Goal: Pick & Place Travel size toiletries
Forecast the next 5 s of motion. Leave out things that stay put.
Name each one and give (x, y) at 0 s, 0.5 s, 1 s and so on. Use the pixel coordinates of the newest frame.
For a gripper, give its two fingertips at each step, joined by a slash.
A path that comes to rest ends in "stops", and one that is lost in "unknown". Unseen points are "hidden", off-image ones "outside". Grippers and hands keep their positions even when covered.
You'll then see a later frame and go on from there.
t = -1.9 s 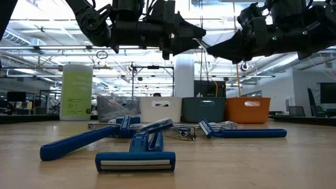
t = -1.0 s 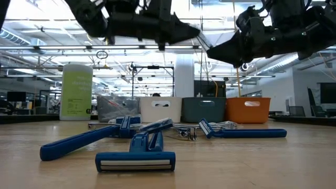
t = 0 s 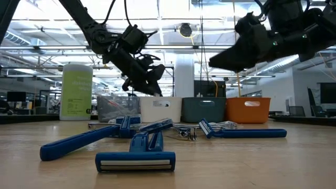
silver nail clipper: (224, 125) (224, 125) (224, 125) (223, 125) (216, 61) (209, 2) (208, 2) (208, 3) (209, 4) (212, 2) (203, 7)
robot's left gripper: (157, 94)/(163, 93) (161, 90)/(172, 85) (183, 70)/(191, 61) (177, 39)/(181, 29) (177, 34)/(180, 23) (191, 17)/(196, 1) (199, 9)/outside (209, 10)/outside (210, 1)/outside outside outside
robot's right gripper: (212, 61)/(211, 65) (235, 74)/(226, 79) (230, 120)/(223, 120) (231, 140)/(226, 138) (217, 79)/(215, 79) (213, 8)/(212, 9) (212, 8)/(212, 10) (212, 10)/(211, 12) (212, 9)/(211, 11) (215, 1)/(214, 2) (212, 8)/(211, 11)

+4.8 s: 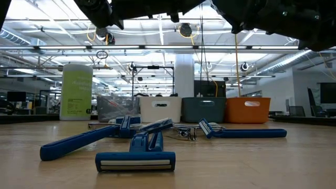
silver nail clipper: (210, 1) (190, 18) (168, 66) (161, 94) hidden hidden hidden hidden hidden hidden hidden
silver nail clipper: (206, 127) (206, 127) (206, 127) (206, 127) (206, 127) (206, 127) (206, 127) (206, 127) (204, 125) (202, 83) (203, 61)
robot's left gripper: outside outside (168, 64)/(169, 63) (163, 93)/(167, 91) (162, 93)/(169, 91) (163, 92)/(170, 90) (174, 53)/(178, 48) (153, 30)/(157, 24) (152, 38)/(157, 34) (155, 37)/(160, 34) (179, 37)/(181, 31)
robot's right gripper: (214, 4)/(213, 5) (208, 35)/(211, 40) (212, 42)/(216, 46) (212, 43)/(216, 47) (209, 53)/(210, 59) (210, 88)/(200, 92) (215, 133)/(206, 129) (219, 134)/(210, 133) (210, 131)/(209, 130) (207, 83)/(207, 83) (209, 43)/(208, 45)

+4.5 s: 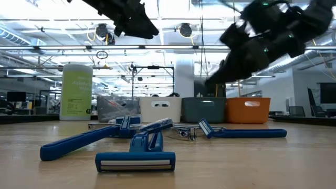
silver nail clipper: (202, 83) (203, 61) (205, 40) (206, 30) (208, 27) (185, 44) (160, 64) (157, 94) (161, 95) hidden hidden
robot's left gripper: (155, 37)/(160, 34) (179, 37)/(181, 31) (212, 19)/(214, 10) (213, 21)/(215, 13) (213, 21)/(214, 17) (207, 14)/(208, 13) (163, 63)/(165, 63) (159, 92)/(162, 91) (160, 94)/(167, 91) (156, 87)/(166, 79) (154, 47)/(162, 39)
robot's right gripper: (207, 83)/(207, 83) (209, 43)/(208, 45) (209, 39)/(208, 40) (210, 33)/(209, 34) (211, 31)/(209, 33) (209, 47)/(207, 52) (211, 63)/(208, 71) (211, 64)/(208, 72) (211, 66)/(208, 74) (212, 70)/(209, 78) (216, 68)/(211, 78)

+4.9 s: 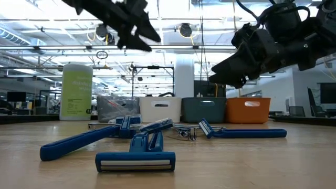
large silver nail clipper: (201, 130) (201, 130) (201, 130) (200, 130) (198, 126) (198, 103) (207, 67) (211, 39) (210, 41) (210, 43) (185, 53)
large silver nail clipper: (180, 133) (180, 133) (180, 133) (178, 133) (173, 133) stops
blue disposable razor: (242, 132) (246, 132) (254, 133) (271, 134) stops
robot's left gripper: (154, 50)/(162, 41) (157, 52)/(165, 44) (156, 53)/(165, 45) (156, 53)/(165, 45) (157, 52)/(166, 42) (160, 65)/(169, 59) (178, 46)/(185, 37) (204, 38)/(210, 26) (210, 34)/(216, 23) (211, 33)/(212, 32) (190, 37)/(191, 37)
robot's right gripper: (214, 71)/(210, 79) (208, 93)/(202, 99) (197, 128)/(192, 129) (225, 147)/(216, 143) (219, 145)/(218, 144) (206, 105)/(205, 105) (211, 73)/(211, 73) (214, 44)/(213, 45) (213, 45)/(212, 45) (213, 47)/(212, 48) (214, 71)/(212, 76)

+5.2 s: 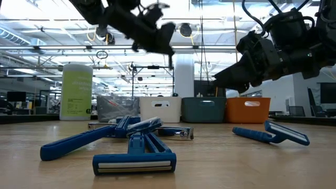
large silver nail clipper: (170, 58) (158, 86) (159, 84) hidden hidden hidden hidden hidden hidden hidden hidden
large silver nail clipper: (172, 132) (172, 132) (172, 132) (172, 132) (172, 132) (172, 132) (172, 132) (172, 132) (165, 131) (175, 125) (199, 105)
blue disposable razor: (135, 155) (135, 155) (135, 155) (135, 155) (135, 155) (135, 155) (135, 155) (135, 155) (129, 161) (124, 169) (120, 173)
blue razor with clear cap: (151, 138) (151, 138) (151, 138) (151, 138) (151, 138) (151, 138) (151, 138) (151, 138) (150, 140) (156, 147) (160, 151)
blue disposable razor: (84, 141) (84, 141) (84, 141) (84, 141) (84, 141) (84, 141) (84, 141) (84, 141) (79, 140) (73, 140) (73, 140)
blue disposable razor: (125, 125) (125, 125) (125, 125) (125, 125) (125, 125) (125, 125) (125, 125) (125, 125) (120, 126) (116, 126) (111, 127)
robot's left gripper: (173, 53)/(173, 53) (161, 80)/(162, 80) (160, 80)/(165, 78) (165, 72)/(174, 67) (157, 33)/(163, 26) (150, 36)/(158, 32) (155, 38)/(162, 31) (156, 34)/(164, 25) (155, 36)/(163, 28) (153, 40)/(161, 31) (153, 44)/(161, 33)
robot's right gripper: (216, 78)/(214, 84) (216, 79)/(214, 84) (216, 79)/(214, 84) (216, 79)/(214, 84) (202, 82)/(199, 87) (185, 107)/(181, 110) (195, 127)/(189, 130) (183, 124)/(181, 125) (183, 147)/(183, 144) (214, 170)/(210, 166) (230, 134)/(227, 133)

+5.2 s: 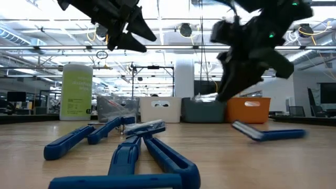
large silver nail clipper: (209, 98) (215, 61) (220, 31) (220, 27) (221, 28) (219, 29) (185, 46) (164, 56) hidden hidden hidden
blue disposable razor: (268, 133) (277, 135) (285, 135) stops
robot's left gripper: (149, 51)/(157, 40) (177, 48)/(185, 36) (210, 38)/(218, 23) (220, 23)/(229, 4) (220, 22)/(228, 8) (220, 20)/(222, 18) (201, 33)/(202, 32) (165, 74)/(166, 74) (161, 86)/(167, 83) (171, 77)/(178, 70) (161, 35)/(165, 25)
robot's right gripper: (222, 103)/(221, 102) (220, 71)/(219, 71) (223, 37)/(222, 39) (223, 35)/(222, 37) (223, 34)/(222, 36) (223, 35)/(221, 37) (222, 59)/(221, 68) (222, 60)/(221, 69) (222, 61)/(221, 70) (222, 61)/(221, 70) (215, 64)/(214, 73)

